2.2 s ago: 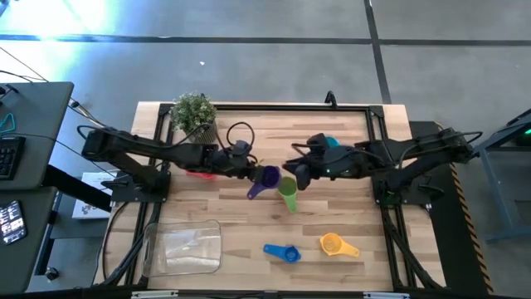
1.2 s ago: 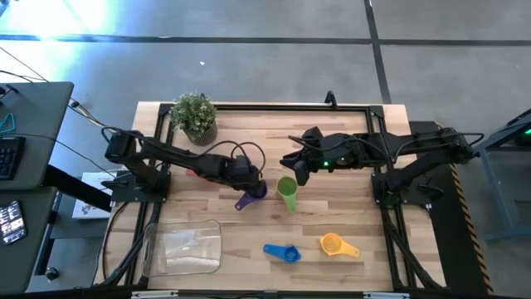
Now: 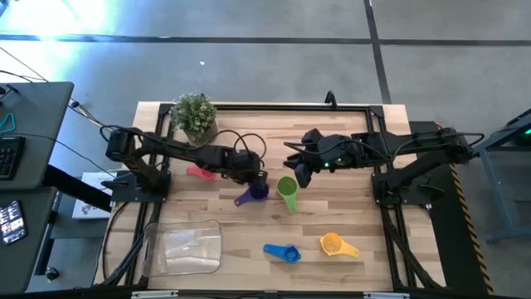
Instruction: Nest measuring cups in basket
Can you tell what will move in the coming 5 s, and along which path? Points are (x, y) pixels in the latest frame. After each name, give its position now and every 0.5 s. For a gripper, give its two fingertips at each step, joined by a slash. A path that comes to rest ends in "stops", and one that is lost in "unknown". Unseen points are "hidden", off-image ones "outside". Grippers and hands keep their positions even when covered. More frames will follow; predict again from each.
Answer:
robot's left gripper: (253, 180)/(258, 181) (252, 162)/(256, 163) (233, 145)/(235, 149) (211, 141)/(212, 145) (208, 142)/(209, 146) (208, 141)/(209, 145) stops
robot's right gripper: (285, 162)/(288, 158) (279, 154)/(283, 148) (257, 149)/(258, 143) (237, 178)/(240, 175) (222, 178)/(227, 173) (247, 185)/(250, 175) (252, 194)/(260, 189) (261, 201)/(269, 201) stops

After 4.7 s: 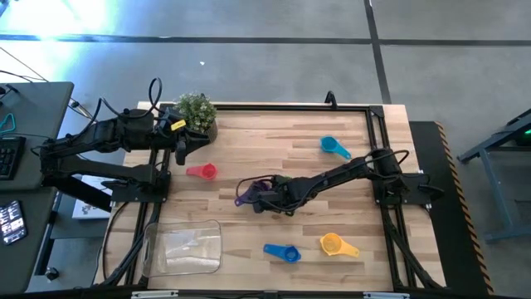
purple measuring cup: (254, 194) (254, 194) (254, 194) (252, 195) (249, 197) (245, 196) (265, 182) (276, 179) (282, 179) (289, 179) (288, 184)
robot's right gripper: (258, 200)/(266, 203) (260, 198)/(268, 202) (261, 194)/(269, 198) (264, 195)/(266, 196) (264, 196)/(264, 196) (256, 188)/(256, 188) (274, 170)/(274, 170) (292, 151)/(292, 151) (307, 154)/(307, 154) (296, 170)/(296, 170) (295, 179)/(295, 179)

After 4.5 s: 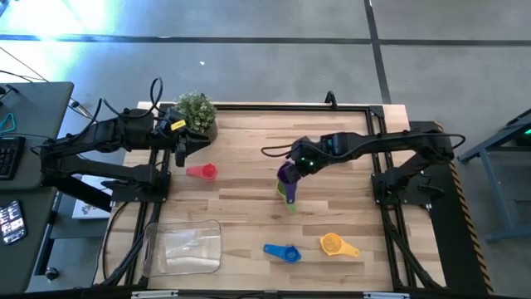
purple measuring cup: (289, 179) (288, 184) (288, 189) stops
robot's right gripper: (296, 170)/(296, 170) (295, 179)/(295, 179) (295, 180)/(295, 180) (294, 182)/(296, 181) (292, 186)/(296, 183) (295, 202)/(299, 200) (313, 227)/(317, 224) (334, 232)/(337, 227) (330, 232)/(332, 227) (336, 238)/(337, 233) (337, 237)/(338, 236)

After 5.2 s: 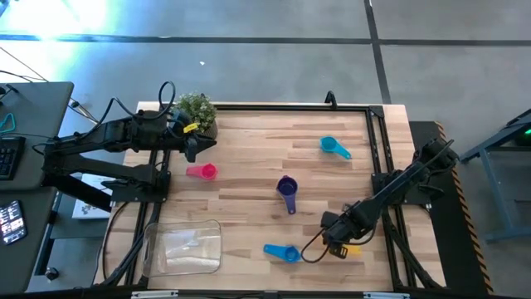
yellow measuring cup: (339, 243) (311, 235) (287, 220) (283, 191) (289, 193) stops
robot's right gripper: (337, 237)/(337, 237) (319, 240)/(319, 240) (290, 211)/(290, 211) (289, 184)/(289, 184) (299, 186)/(299, 186) (297, 187)/(297, 187) (298, 186)/(299, 186) (297, 187)/(302, 188) (302, 197)/(307, 197) (295, 202)/(300, 202) (293, 204)/(297, 204)

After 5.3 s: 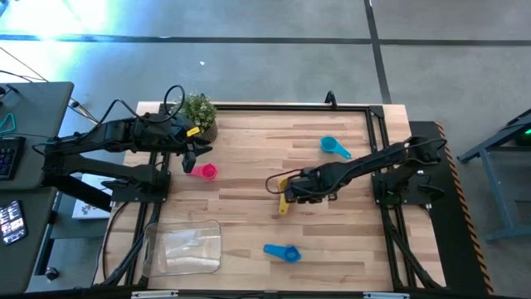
teal measuring cup: (334, 147) hidden (334, 147) (334, 147) (334, 147) (334, 147) (333, 146) (331, 149) (325, 150) (309, 168) (294, 182)
robot's left gripper: (210, 142)/(212, 148) (210, 134)/(212, 138) (205, 123)/(209, 126) stops
robot's right gripper: (300, 199)/(305, 199) (308, 166)/(313, 164) (321, 143)/(324, 140) (331, 134)/(334, 130) (331, 139)/(332, 135) (330, 141)/(331, 137) (331, 137)/(331, 136) (332, 140)/(332, 140) (330, 140)/(330, 140) (317, 159)/(317, 159) (303, 174)/(303, 174)

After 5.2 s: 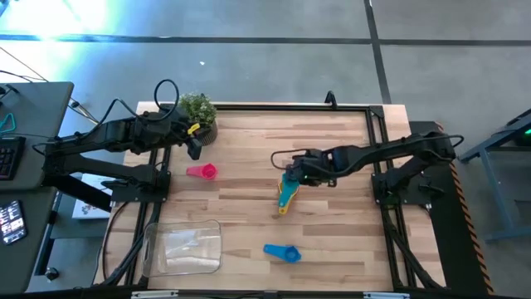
robot's left gripper: (206, 124)/(210, 129) (206, 125)/(209, 130) (205, 125)/(209, 130) (205, 125)/(209, 130) (206, 125)/(209, 130) (205, 124)/(209, 129) (205, 124)/(209, 129) (205, 125)/(209, 130) (206, 126)/(209, 131) (197, 142)/(200, 147) (196, 156)/(200, 160)
robot's right gripper: (300, 180)/(300, 180) (299, 187)/(299, 187) (299, 186)/(299, 186) (299, 185)/(299, 185) (299, 185)/(299, 185) (296, 185)/(300, 185) (296, 202)/(300, 203) (292, 211)/(296, 212) (290, 211)/(294, 212) (294, 199)/(298, 199) (303, 167)/(307, 166)

